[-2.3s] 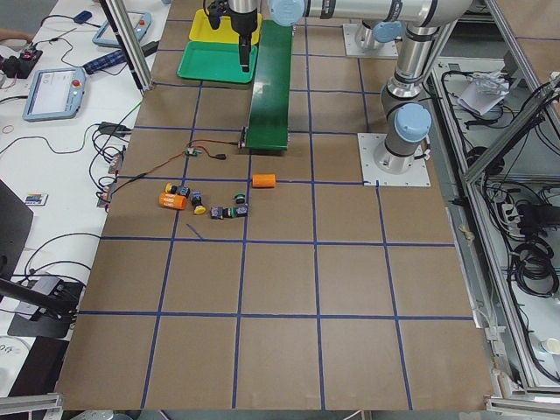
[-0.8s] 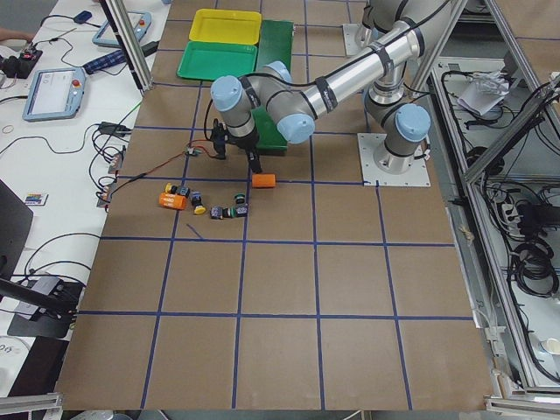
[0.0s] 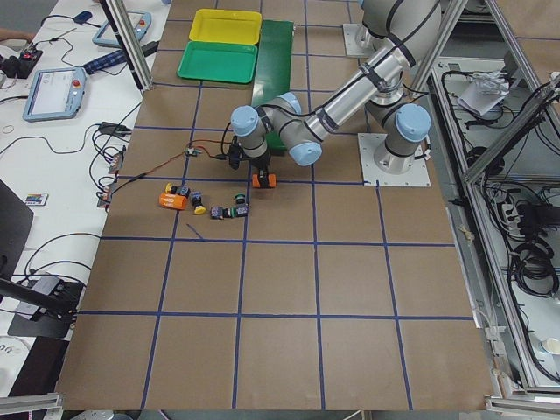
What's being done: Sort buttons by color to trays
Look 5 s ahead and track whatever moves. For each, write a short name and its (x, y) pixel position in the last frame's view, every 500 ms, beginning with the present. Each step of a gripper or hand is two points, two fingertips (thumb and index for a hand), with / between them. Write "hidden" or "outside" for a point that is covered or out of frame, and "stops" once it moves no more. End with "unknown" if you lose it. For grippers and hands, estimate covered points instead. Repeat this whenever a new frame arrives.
plain orange cylinder: (263, 180) (261, 174) (259, 168) (258, 156) (260, 125) (263, 119) (267, 116) (268, 113) (268, 110) (268, 106) (269, 103)
robot's left gripper: (268, 187)/(267, 167) (267, 191)/(266, 172) (266, 184)/(264, 174) (259, 156)/(252, 148) (266, 126)/(256, 122) (274, 120)/(263, 117) (258, 119)/(239, 108) (209, 151)/(201, 133) (173, 200)/(179, 179) (172, 211)/(181, 190) (169, 212)/(179, 192)

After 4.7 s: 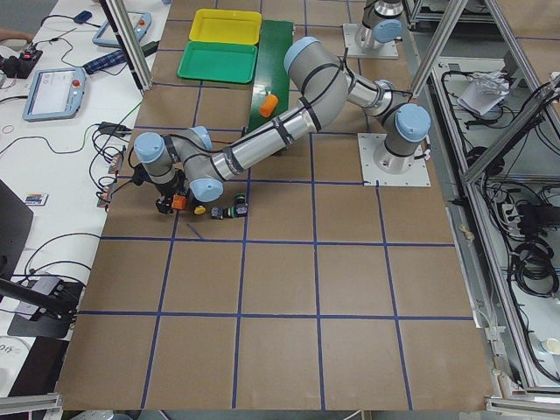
orange cylinder with white lettering: (172, 201) (172, 202) (172, 203) (172, 204) (184, 189) (209, 153) (231, 133) (247, 128) (263, 123) (271, 118) (270, 115)
human hand: (32, 38)/(29, 44) (32, 38)/(29, 44) (32, 38)/(29, 44) (32, 38)/(29, 44) (32, 38)/(29, 44) (32, 38)/(29, 44) (32, 38)/(29, 44) (32, 38)/(29, 44) (32, 38)/(29, 44) (32, 32)/(32, 37) (32, 20)/(38, 22)
robot's left gripper: (172, 212)/(182, 191) (168, 212)/(178, 192) (171, 220)/(180, 200) (172, 217)/(177, 206) (181, 198)/(186, 186) (210, 152)/(218, 141) (241, 137)/(251, 129) (255, 128)/(266, 123) (266, 126)/(276, 121) (260, 124)/(275, 113) (227, 125)/(245, 110)

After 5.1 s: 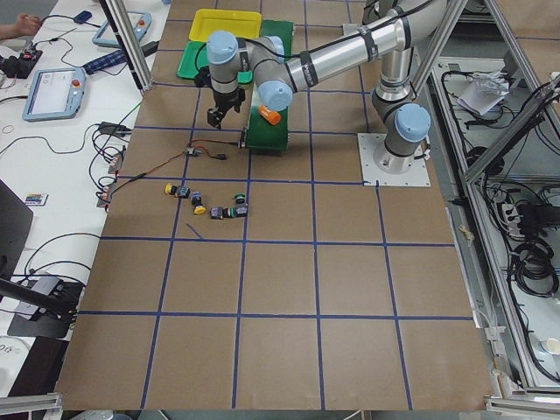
plain orange cylinder: hidden (272, 73) (272, 71) (272, 69) (273, 67) (273, 64) (274, 61) hidden hidden hidden hidden
orange cylinder with white lettering: (270, 115) hidden (270, 106) (271, 104) (271, 102) (271, 99) (271, 96) hidden hidden hidden (272, 85)
yellow push button: (178, 190) (178, 190) (178, 190) (177, 191) (177, 191) (196, 167) (218, 139) (237, 128) (254, 125) (268, 122) (268, 118)
human hand: (32, 18)/(39, 20) (28, 14)/(33, 17) (35, 26)/(38, 24) (37, 29)/(40, 26) stops
robot's left gripper: (220, 129)/(237, 113) (189, 167)/(198, 146) (182, 192)/(185, 171) (184, 198)/(185, 179) (185, 202)/(186, 187) (190, 185)/(190, 176) (220, 142)/(220, 133) (256, 128)/(254, 120) (271, 126)/(270, 118) (275, 128)/(272, 117) (243, 134)/(245, 116)

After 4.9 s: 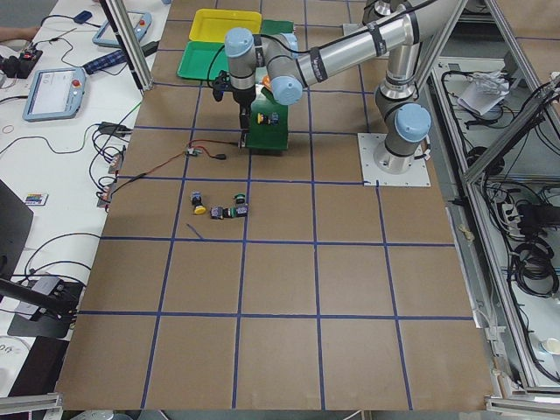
plain orange cylinder: hidden (275, 49) (275, 47) (275, 44) (276, 42) (276, 40) (276, 38) (277, 35) (277, 33) (277, 31) (277, 28)
orange cylinder with white lettering: (272, 85) (272, 82) (272, 79) (273, 77) (273, 74) (273, 72) hidden hidden hidden hidden hidden
yellow push button: (268, 118) hidden hidden hidden (269, 106) (270, 104) hidden hidden hidden (270, 89) (271, 88)
yellow push button: (198, 203) (198, 203) (198, 203) (198, 203) (200, 197) (214, 173) (242, 129) (257, 114) (266, 114) (269, 111) (269, 108)
robot's left gripper: (249, 132)/(250, 114) (195, 168)/(209, 151) (183, 196)/(202, 182) (191, 206)/(210, 193) (195, 204)/(205, 197) (209, 177)/(213, 170) (241, 131)/(241, 123) (263, 118)/(263, 111) (268, 119)/(268, 113) (258, 126)/(258, 108) (234, 165)/(241, 145)

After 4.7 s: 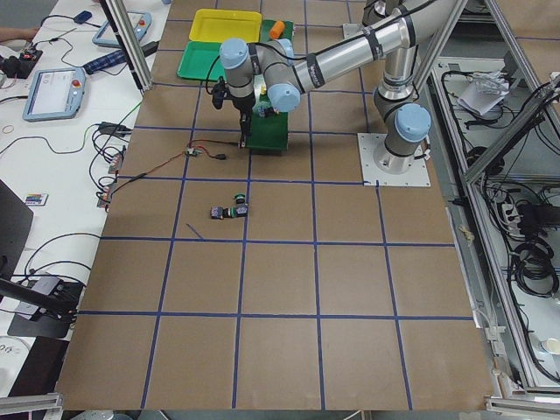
plain orange cylinder: (277, 30) (277, 28) (277, 25) (278, 23) (278, 21) (278, 19) (278, 17) (281, 17) (283, 17) stops
orange cylinder with white lettering: hidden hidden (275, 53) (275, 52) (276, 50) (276, 48) (276, 46) (276, 43) (276, 41) stops
yellow push button: (270, 89) (271, 87) (271, 84) (271, 82) (271, 79) hidden hidden hidden hidden hidden (273, 64)
yellow push button: (269, 110) (269, 107) (270, 105) (270, 101) (270, 98) hidden hidden hidden hidden (271, 85) (272, 82)
green push button: (222, 213) (222, 213) (222, 213) (222, 213) (222, 213) (225, 176) (229, 135) (242, 127) (255, 121) (268, 115) hidden
robot's left gripper: (249, 135)/(251, 116) (226, 180)/(233, 160) (222, 210)/(222, 189) (221, 219)/(220, 198) (227, 223)/(225, 205) (226, 207)/(225, 197) (235, 140)/(235, 132) (264, 124)/(263, 115) (271, 122)/(270, 112) (250, 145)/(254, 126) (237, 184)/(251, 165)

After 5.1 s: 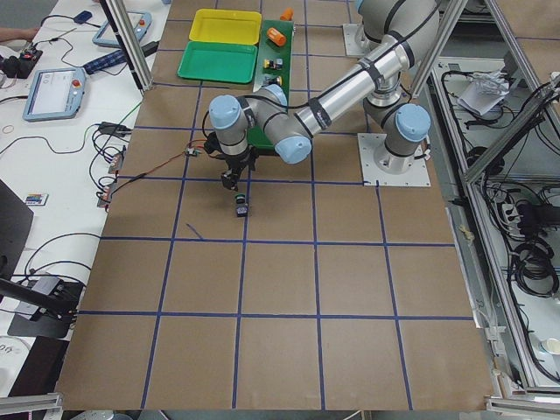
orange cylinder with white lettering: (277, 37) (277, 35) (277, 33) (277, 31) (277, 29) (276, 28) (275, 27) (275, 26) hidden hidden hidden
yellow push button: (273, 64) (273, 61) (274, 59) (274, 57) (274, 55) hidden hidden hidden hidden (275, 43) (275, 41)
yellow push button: (272, 81) (272, 79) (272, 76) (272, 74) (273, 72) hidden hidden hidden hidden (274, 60) (274, 58)
green push button: hidden hidden (270, 105) hidden hidden hidden hidden hidden hidden (271, 88) (272, 85)
green push button: (241, 205) (241, 205) (241, 205) (240, 196) (239, 178) (245, 160) (256, 140) (267, 120) (269, 116) (269, 113) (269, 110)
robot's left gripper: (237, 188)/(252, 170) (233, 207)/(252, 191) (233, 213)/(252, 199) (235, 214)/(249, 204) (238, 199)/(245, 189) (245, 144)/(246, 134) (262, 122)/(261, 113) (271, 122)/(268, 114) (257, 103)/(252, 86) (250, 79)/(248, 61) (249, 78)/(248, 60)
robot's right gripper: outside outside outside (267, 8)/outside (270, 22)/(273, 8) (274, 31)/(277, 18) (275, 37)/(277, 24) (273, 41)/(275, 28) (270, 45)/(271, 32) (276, 50)/(276, 37) (278, 49)/(278, 42)

